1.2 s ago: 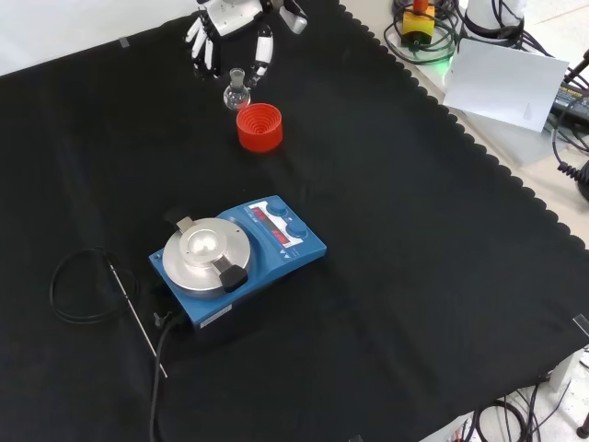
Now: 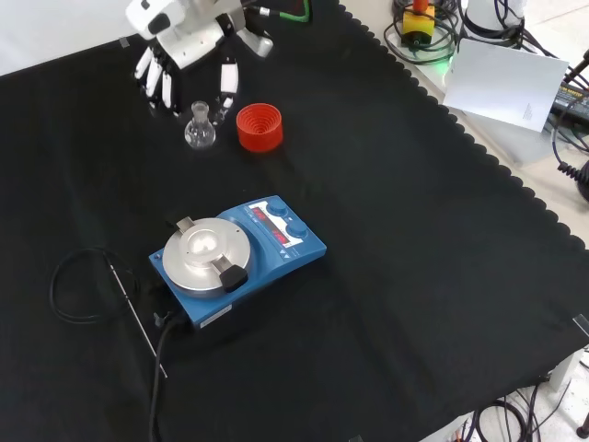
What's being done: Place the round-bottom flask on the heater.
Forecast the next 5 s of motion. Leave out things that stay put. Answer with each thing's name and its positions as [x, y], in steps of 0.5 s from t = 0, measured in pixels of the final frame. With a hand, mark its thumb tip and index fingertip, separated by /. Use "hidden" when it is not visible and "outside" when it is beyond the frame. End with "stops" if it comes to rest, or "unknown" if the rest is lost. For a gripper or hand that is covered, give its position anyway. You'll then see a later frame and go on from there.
glass round-bottom flask: [200, 128] [204, 151] [206, 170] [205, 184] [205, 197] [205, 209] [208, 219] [210, 229] [208, 232] [205, 233] [202, 234]
robot hand: [214, 125]/[179, 117] [219, 146]/[182, 139] [222, 164]/[185, 158] [221, 177]/[185, 174] [220, 191]/[184, 189] [221, 202]/[185, 203] [224, 211]/[189, 214] [227, 219]/[193, 225] [224, 221]/[190, 228] [220, 222]/[187, 229] [215, 221]/[181, 228]

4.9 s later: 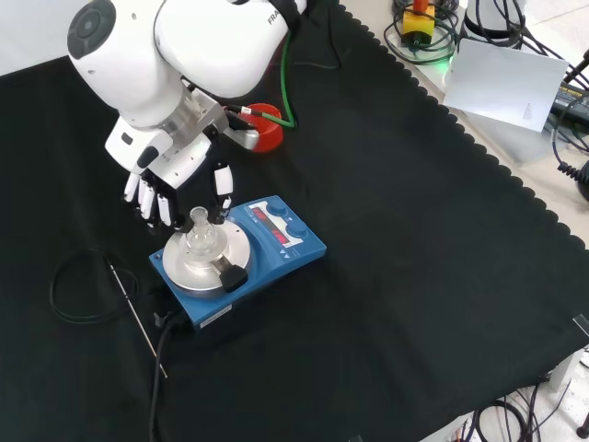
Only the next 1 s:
robot hand: [216, 222]/[184, 229] [212, 217]/[169, 225] [220, 212]/[164, 221]

